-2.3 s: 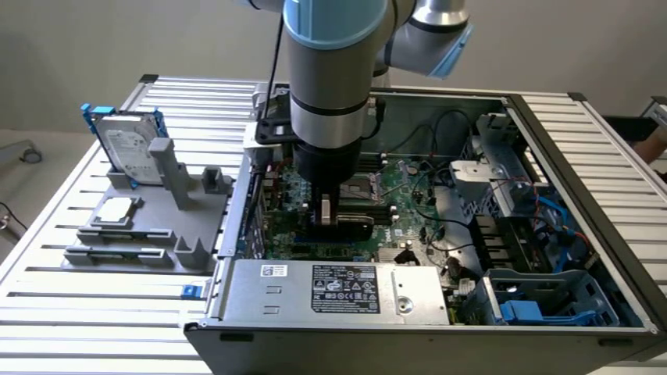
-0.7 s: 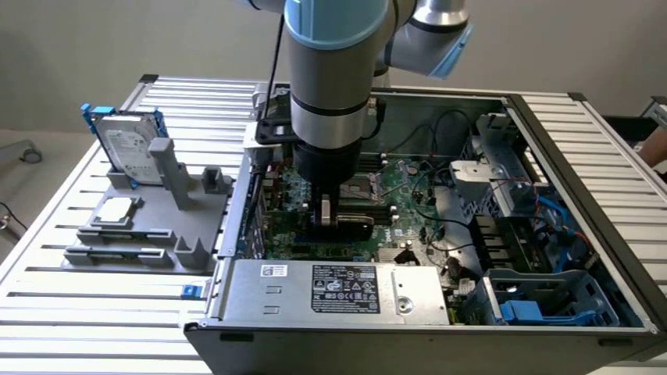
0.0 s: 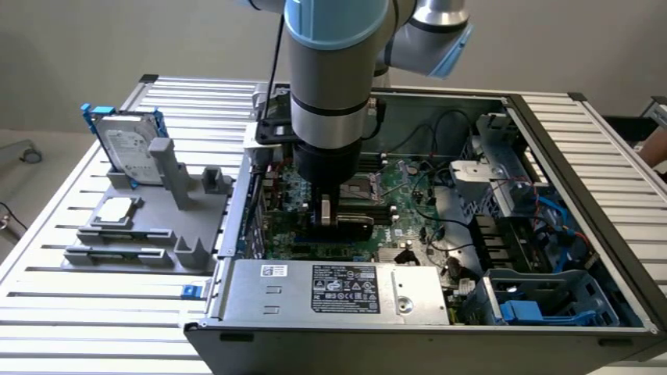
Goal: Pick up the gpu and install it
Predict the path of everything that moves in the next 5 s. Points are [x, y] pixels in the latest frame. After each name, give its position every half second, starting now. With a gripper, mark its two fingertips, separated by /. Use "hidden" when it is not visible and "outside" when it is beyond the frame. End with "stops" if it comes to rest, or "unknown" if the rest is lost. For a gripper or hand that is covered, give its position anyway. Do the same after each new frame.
gripper: [323, 219]/[323, 229] [323, 219]/[323, 229] [323, 220]/[323, 229] [322, 219]/[322, 229] [322, 219]/[322, 229] [321, 219]/[321, 229] [321, 215]/[321, 233] [319, 214]/[320, 232] [318, 212]/[319, 230] [318, 207]/[318, 225] [317, 203]/[318, 221]

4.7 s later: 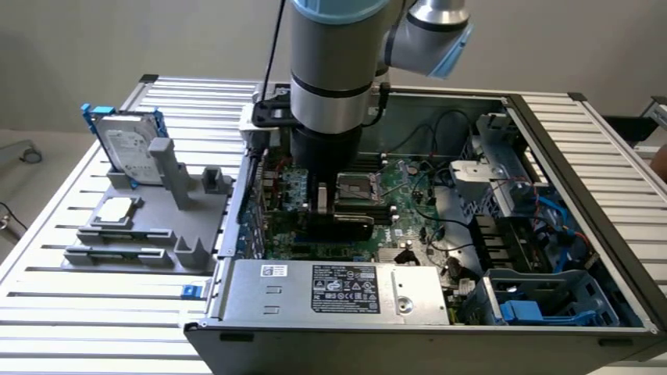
gripper: [317, 205]/[318, 223] [317, 202]/[318, 219] [317, 206]/[317, 211] stops

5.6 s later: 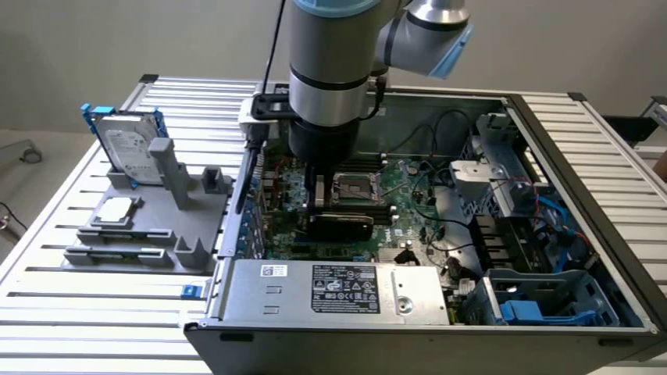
gripper: [315, 209]/[315, 209] [315, 209]/[315, 210] [315, 209]/[315, 209] [314, 209]/[314, 209] [312, 209]/[312, 209] [310, 209]/[310, 209] [308, 209]/[308, 209] [306, 210]/[306, 210] [306, 208]/[306, 209] [305, 207]/[305, 207] [305, 200]/[305, 200]

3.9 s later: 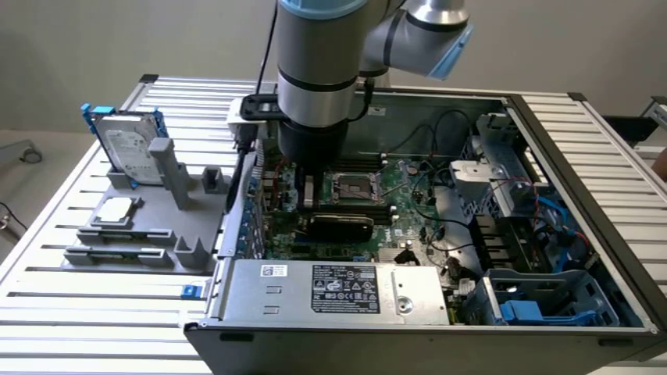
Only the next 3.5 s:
gripper: [306, 209]/[306, 209] [306, 207]/[306, 207] [305, 202]/[305, 202] [305, 192]/[305, 192] [309, 185]/[309, 185] [313, 178]/[313, 179] stops

